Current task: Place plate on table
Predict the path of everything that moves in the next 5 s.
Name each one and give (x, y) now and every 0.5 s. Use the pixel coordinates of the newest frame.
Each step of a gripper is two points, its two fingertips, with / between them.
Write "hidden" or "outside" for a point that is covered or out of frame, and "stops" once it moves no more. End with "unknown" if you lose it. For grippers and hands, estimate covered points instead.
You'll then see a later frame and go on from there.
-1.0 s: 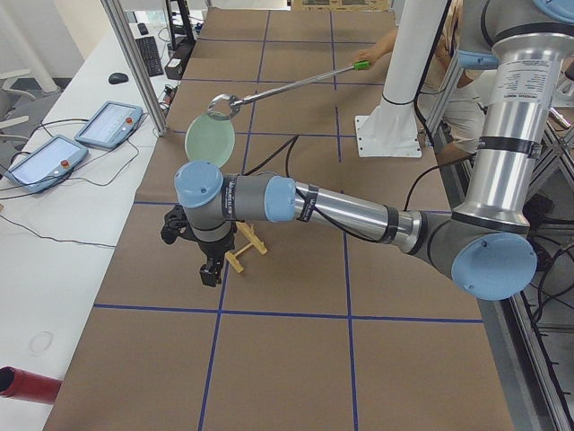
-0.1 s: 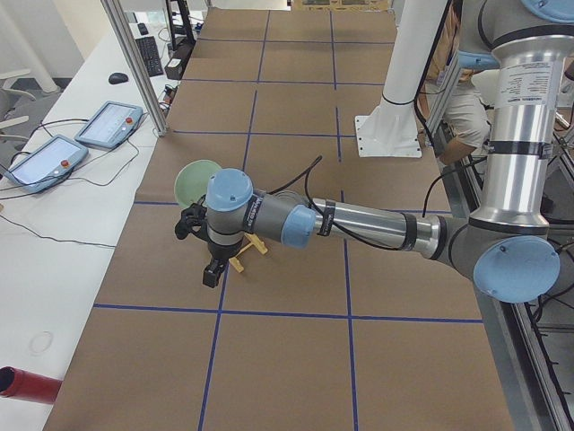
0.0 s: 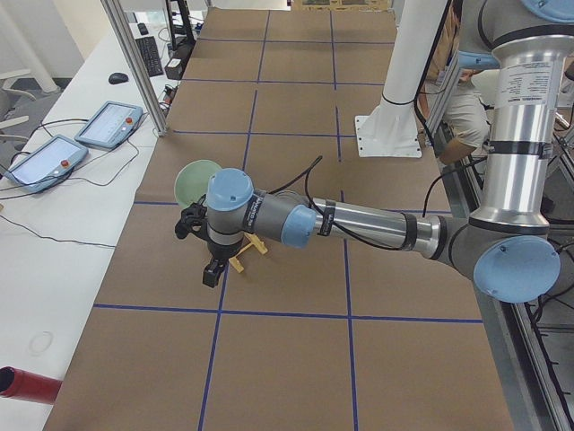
pale green plate: (199, 186) (199, 186) (199, 186) (199, 186) (199, 186) (199, 186) (197, 186) (193, 187) (196, 177) (202, 154) (218, 139)
black robot gripper: (208, 286)/(213, 281) (205, 254)/(210, 248) (202, 221)/(206, 214) (199, 195)/(202, 188) (198, 190)/(201, 183) (196, 184)/(199, 178) (194, 179)/(198, 175) (194, 175)/(197, 172) (197, 163)/(200, 160) (205, 139)/(207, 136) (220, 122)/(223, 119)

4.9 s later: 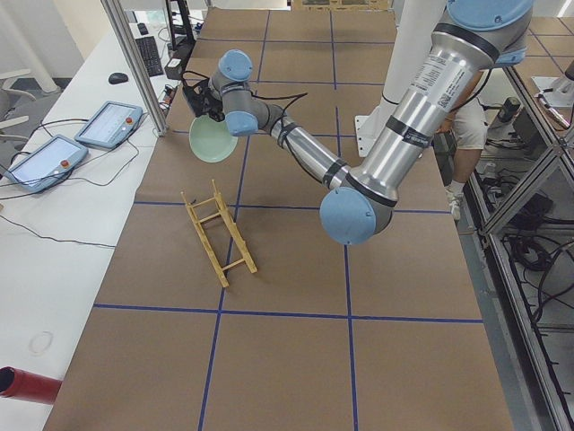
pale green plate: (213, 137) (246, 146) (273, 157) (281, 164) (284, 170) stops
black robot gripper: (217, 121)/(220, 119) (238, 128)/(240, 125) (262, 142)/(264, 138) (270, 149)/(272, 144) (268, 153)/(270, 147) (240, 152)/(242, 147) (211, 150)/(214, 146) (194, 198)/(199, 194) (189, 251)/(196, 248) (199, 274)/(207, 271) (206, 289)/(213, 287)

